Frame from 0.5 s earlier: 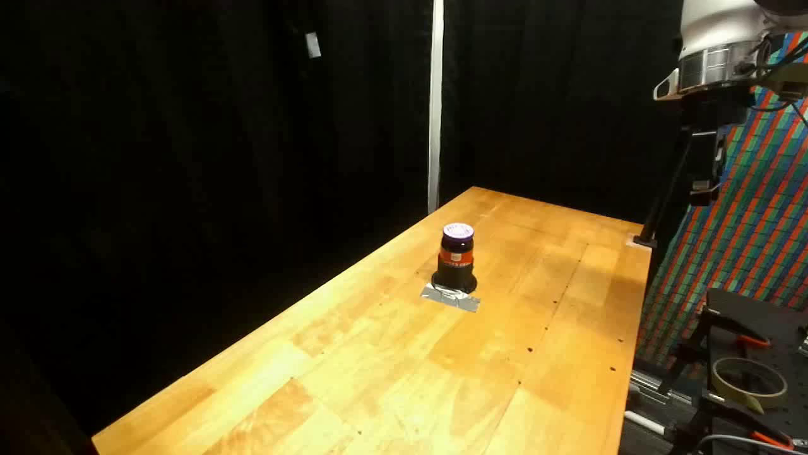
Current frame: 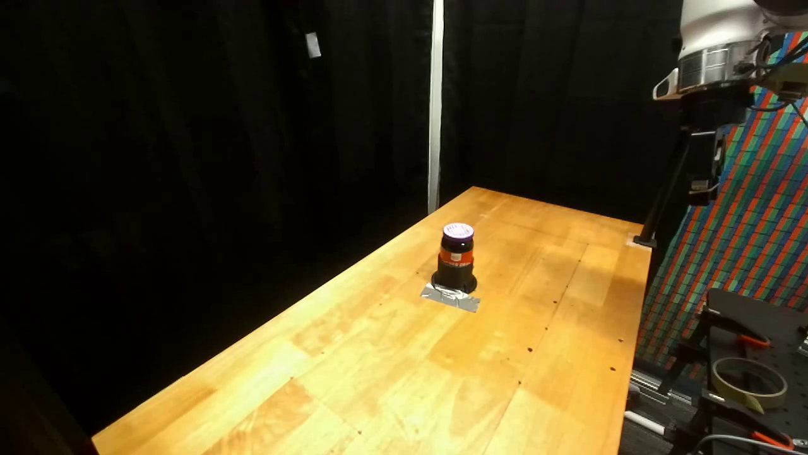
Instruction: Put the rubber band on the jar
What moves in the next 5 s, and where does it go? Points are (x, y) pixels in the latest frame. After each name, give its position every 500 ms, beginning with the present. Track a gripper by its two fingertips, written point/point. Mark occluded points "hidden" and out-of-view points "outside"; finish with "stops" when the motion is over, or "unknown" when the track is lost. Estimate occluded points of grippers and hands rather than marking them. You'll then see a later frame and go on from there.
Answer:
thin rubber band: (704, 190) (627, 189) (555, 190) (517, 201) (479, 211) (449, 222) (455, 231) (460, 241) stops
gripper: (707, 199)/(699, 206) (643, 192)/(637, 198) (554, 199)/(545, 205) (493, 217)/(483, 226) (467, 215)/(456, 226) (453, 222)/(442, 234) (459, 235)/(449, 251) (479, 235)/(472, 256) (480, 240)/(473, 261) (486, 243)/(480, 264) (486, 250)/(483, 259)

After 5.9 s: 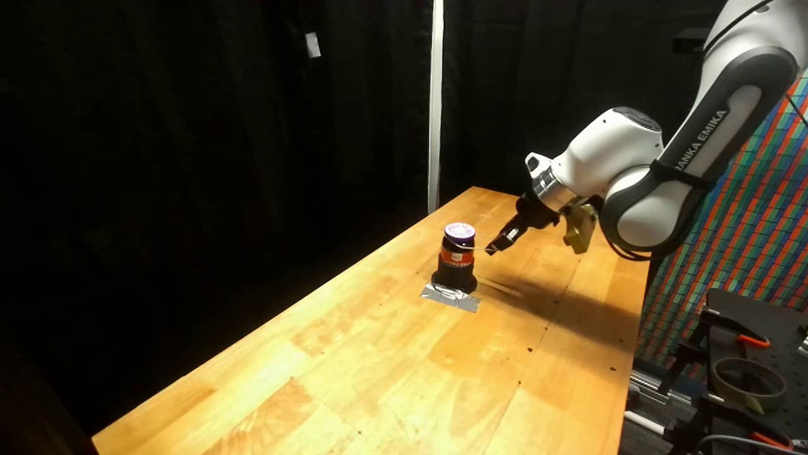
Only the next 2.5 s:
gripper: (490, 249)/(487, 253) (494, 249)/(491, 253) (495, 243)/(492, 246) (493, 238)/(489, 242) (504, 244)/(498, 250) (557, 244)/(545, 263)

